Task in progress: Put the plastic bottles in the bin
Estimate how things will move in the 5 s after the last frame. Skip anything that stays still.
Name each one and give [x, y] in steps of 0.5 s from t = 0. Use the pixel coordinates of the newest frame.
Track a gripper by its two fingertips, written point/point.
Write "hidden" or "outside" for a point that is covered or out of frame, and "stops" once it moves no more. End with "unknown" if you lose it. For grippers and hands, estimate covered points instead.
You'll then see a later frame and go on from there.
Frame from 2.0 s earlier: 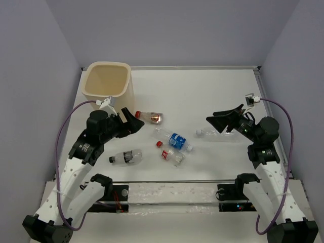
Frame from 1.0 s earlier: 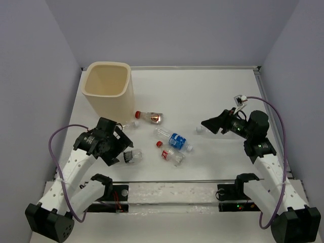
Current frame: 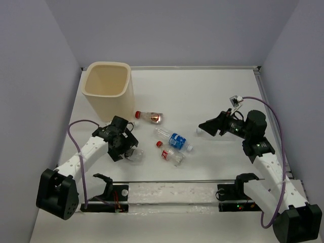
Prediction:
black-label bottle: [129, 154] [129, 151] [133, 102] hidden hidden hidden hidden hidden hidden hidden hidden
blue-label bottle: [173, 139] [173, 139] [173, 139] [173, 139] [173, 139] [175, 138] [175, 138] [174, 138] [177, 133] [158, 95] [137, 84]
robot's left gripper: [122, 157]/[136, 146] [128, 153]/[135, 148] [130, 104]/[139, 100] [107, 61]/[117, 55] [98, 66]/[108, 60] [96, 68]/[110, 59] [112, 93]/[127, 89] [119, 111]/[133, 111] [122, 115]/[136, 116] [115, 116]/[129, 115] [115, 133]/[126, 124]
robot's right gripper: [199, 125]/[205, 122] [199, 125]/[205, 122] [177, 131]/[187, 126] [162, 131]/[172, 120] [162, 136]/[170, 126] [164, 133]/[170, 125] [164, 133]/[170, 126] [162, 136]/[170, 128] [166, 134]/[173, 128] [144, 87]/[152, 80] [112, 42]/[120, 35]

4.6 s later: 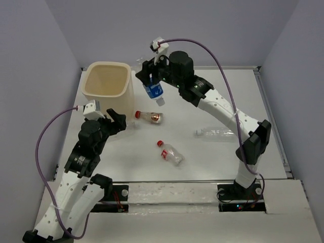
blue-label bottle: [150, 83] [134, 84] [119, 85] hidden hidden hidden hidden hidden hidden hidden hidden
clear unlabeled bottle: [118, 131] [118, 131] [118, 131] [118, 131] [119, 131] [120, 131] [122, 130] [123, 110] [103, 71] hidden hidden
red-label cola bottle: [171, 153] [171, 153] [171, 153] [171, 153] [171, 153] [171, 153] [172, 151] [174, 139] [169, 130] [157, 114] [124, 82]
robot's left gripper: [111, 119]/[125, 115] [117, 138]/[128, 128] [114, 142]/[123, 129] [110, 142]/[115, 127] [109, 141]/[115, 127] [111, 134]/[116, 123] [113, 134]/[119, 125] [114, 109]/[122, 102] [89, 70]/[99, 61] [80, 72]/[98, 60] [68, 82]/[86, 69]
robot's right gripper: [135, 74]/[144, 67] [109, 41]/[118, 35] [105, 64]/[117, 54] [134, 101]/[143, 85] [160, 137]/[168, 126] [165, 155]/[175, 146] [168, 155]/[172, 151] [170, 142]/[176, 136] [166, 136]/[172, 130] [153, 119]/[159, 113] [117, 84]/[124, 77]

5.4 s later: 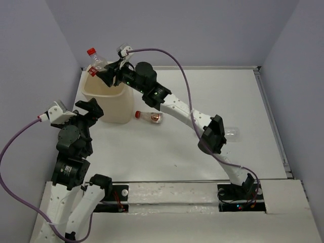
red-label cola bottle: [103, 67] hidden [110, 92] [104, 90] stops
small red-capped bottle: [150, 117] [150, 117] [150, 117] [150, 117] [159, 115] [142, 82] [105, 70] [115, 92] stops
clear unlabeled bottle: [218, 133] [218, 133] [218, 133] [218, 133] [218, 133] [218, 133] [218, 133] [218, 133] [218, 133] [212, 129] [205, 124]
robot's left gripper: [77, 109]/[94, 98] [85, 115]/[100, 105] [94, 111]/[111, 105] [97, 117]/[114, 112] [94, 116]/[111, 111] [90, 117]/[108, 111] [90, 117]/[108, 111] [94, 116]/[111, 112] [158, 106]/[172, 113] [220, 115]/[229, 129] [227, 124]/[232, 138]
robot's right gripper: [96, 72]/[103, 66] [101, 81]/[112, 70] [148, 104]/[156, 92] [148, 120]/[153, 110] [159, 118]/[160, 117] [143, 78]/[145, 76] [106, 67]/[107, 65] [117, 75]/[124, 69] [217, 83]/[231, 81] [268, 102]/[281, 101] [260, 107]/[274, 104]

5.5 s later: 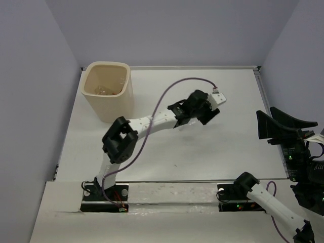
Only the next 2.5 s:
clear unlabeled bottle: [197, 118] [104, 47] [104, 76] [105, 81] stops
robot's left gripper: [207, 108]/[213, 117] [95, 31]/[109, 30] [95, 65]/[106, 60] [92, 63]/[110, 59] [95, 73]/[114, 78] [114, 107]/[129, 114]
robot's right gripper: [258, 108]/[270, 105] [208, 108]/[219, 102] [197, 114]/[205, 105] [196, 115]/[204, 107] [202, 109]/[202, 109] [212, 109]/[227, 106]

